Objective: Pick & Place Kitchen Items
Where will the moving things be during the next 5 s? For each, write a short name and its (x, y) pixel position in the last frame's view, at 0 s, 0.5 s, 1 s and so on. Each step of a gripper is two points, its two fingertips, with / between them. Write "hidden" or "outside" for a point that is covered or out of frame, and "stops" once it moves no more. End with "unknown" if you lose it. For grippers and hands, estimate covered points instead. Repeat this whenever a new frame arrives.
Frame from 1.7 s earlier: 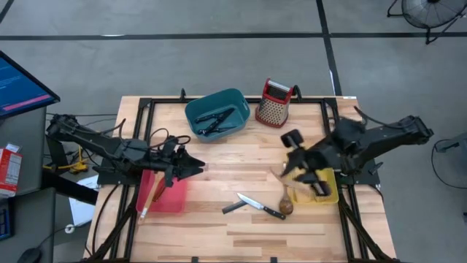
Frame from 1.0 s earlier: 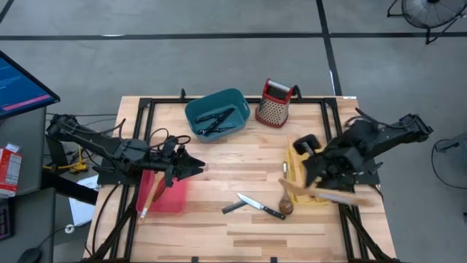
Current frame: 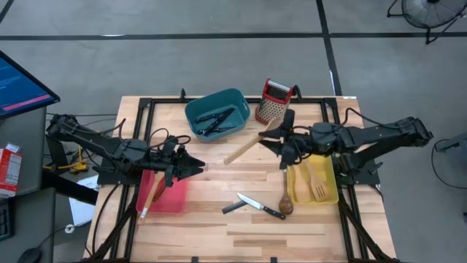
light wooden fork: (254, 141) (289, 167) (323, 193) (371, 209) (384, 226) (288, 192) (223, 143) hidden hidden (255, 156) (252, 157)
robot's left gripper: (205, 164)/(203, 170) (205, 164)/(203, 170) (205, 167)/(203, 173) (205, 167)/(203, 173) (205, 167)/(203, 173) (205, 167)/(203, 173) (205, 159)/(204, 166) (204, 151)/(205, 161) (211, 147)/(214, 162) (216, 160)/(218, 175) (218, 156)/(221, 171)
robot's right gripper: (258, 139)/(258, 133) (253, 128)/(253, 122) (275, 181)/(271, 176) (359, 207)/(355, 206) (380, 222)/(376, 225) (251, 194)/(246, 188) (223, 155)/(222, 148) (248, 127)/(250, 122) (246, 157)/(246, 151) (245, 158)/(244, 153) (242, 164)/(241, 158)

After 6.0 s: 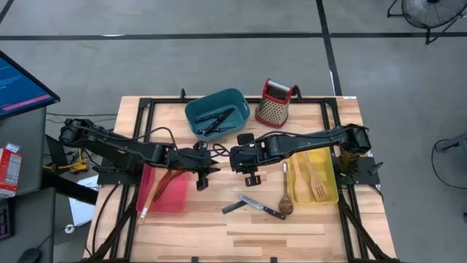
light wooden fork: (247, 159) (246, 159) (224, 160) (202, 171) (167, 205) (152, 198) (150, 183) (150, 188) stops
robot's left gripper: (220, 166)/(220, 168) (220, 166)/(221, 168) (207, 168)/(208, 170) (184, 181)/(185, 181) (158, 208)/(160, 208) (143, 203)/(144, 203) (139, 187)/(142, 188) (144, 197)/(147, 198) (138, 195)/(141, 196) (141, 194)/(144, 195) (142, 196)/(145, 197)
robot's right gripper: (240, 164)/(239, 159) (240, 168)/(238, 156) (259, 159)/(259, 144) (266, 152)/(268, 137) stops

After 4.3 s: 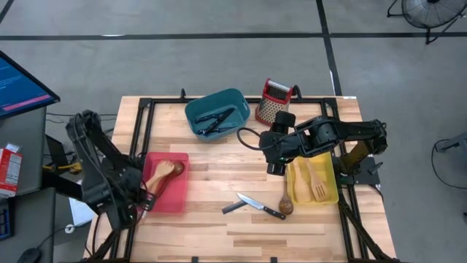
light wooden fork: (147, 188) (149, 188) (150, 189) (154, 189) (158, 189) (161, 190) (163, 190) (165, 190) (169, 190) stops
robot's left gripper: (140, 194)/(143, 195) (141, 195)/(144, 196) (143, 197)/(146, 198) (149, 198)/(152, 199) (154, 202)/(157, 202) (156, 202)/(159, 203) (158, 200)/(161, 201) (159, 201)/(162, 202) (159, 202)/(164, 203) (167, 194)/(174, 196) (176, 173)/(180, 177)
robot's right gripper: (263, 150)/(267, 134) (263, 150)/(267, 135) (263, 150)/(267, 135) (263, 149)/(267, 134) (263, 149)/(267, 134) (263, 149)/(267, 134) (264, 149)/(267, 134) (264, 149)/(267, 134) (264, 149)/(267, 134) (266, 153)/(269, 138) (275, 172)/(284, 161)

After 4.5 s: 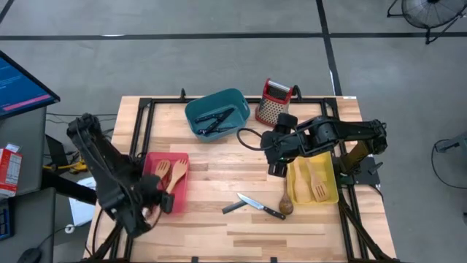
dark wooden spoon: (285, 190) (285, 190) (285, 190) (285, 190) (285, 190) (285, 190) (285, 190) (285, 190) (267, 194) (244, 192) (235, 189)
robot's left gripper: (167, 194)/(174, 196) (176, 173)/(180, 177) (176, 173)/(180, 178) (176, 173)/(180, 178) (176, 173)/(180, 178) (176, 173)/(180, 178) (176, 174)/(180, 178) (176, 174)/(180, 178) (176, 174)/(180, 178) (176, 174)/(180, 178) (180, 173)/(184, 180)
robot's right gripper: (266, 153)/(269, 138) (275, 172)/(284, 161) (279, 182)/(288, 173) (275, 190)/(275, 190) (282, 200)/(282, 200) (284, 204)/(284, 204) (281, 205)/(281, 205) (287, 205)/(287, 205) (276, 204)/(276, 204) (253, 198)/(253, 198) (246, 193)/(246, 190)

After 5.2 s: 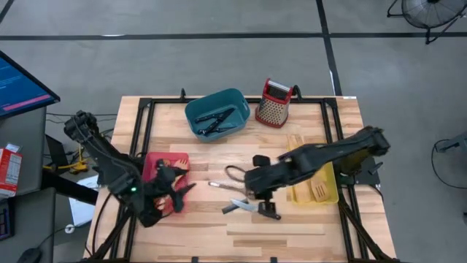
dark wooden spoon: (236, 189) (236, 189) (236, 189) (236, 189) (238, 183) (215, 167) (177, 169) (135, 184) (177, 194) (218, 182) (222, 160)
robot's left gripper: (189, 171)/(195, 182) (230, 181)/(230, 195) (232, 183)/(230, 195) (226, 186)/(225, 193) (227, 186)/(226, 187) (222, 169)/(222, 169) (155, 174)/(154, 175) (136, 189)/(135, 190) (189, 219)/(188, 220) (214, 179)/(214, 180) (212, 154)/(212, 155)
robot's right gripper: (249, 195)/(249, 190) (265, 198)/(264, 192) (270, 206)/(269, 200) (270, 206)/(269, 199) (270, 205)/(269, 199) (269, 204)/(268, 198) (268, 205)/(267, 199) (267, 205)/(266, 199) (268, 205)/(267, 198) (268, 205)/(267, 198) (266, 201)/(266, 195)

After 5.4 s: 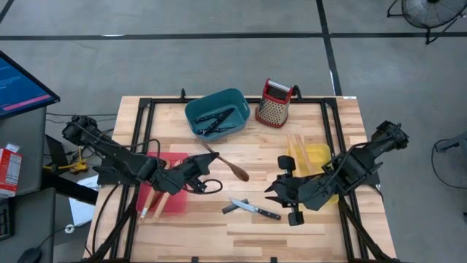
dark wooden spoon: (223, 160) (220, 155) (217, 149) (202, 151) (181, 145) (170, 166) (160, 184) (153, 186) (147, 187) stops
robot's left gripper: (217, 153)/(217, 153) (224, 166)/(223, 165) (212, 152)/(212, 153) (200, 158)/(200, 158) (177, 155)/(177, 155) (169, 176)/(169, 176) (155, 193)/(155, 193) (145, 195)/(146, 195) (139, 194)/(140, 194) (143, 191)/(144, 191) (147, 191)/(148, 191)

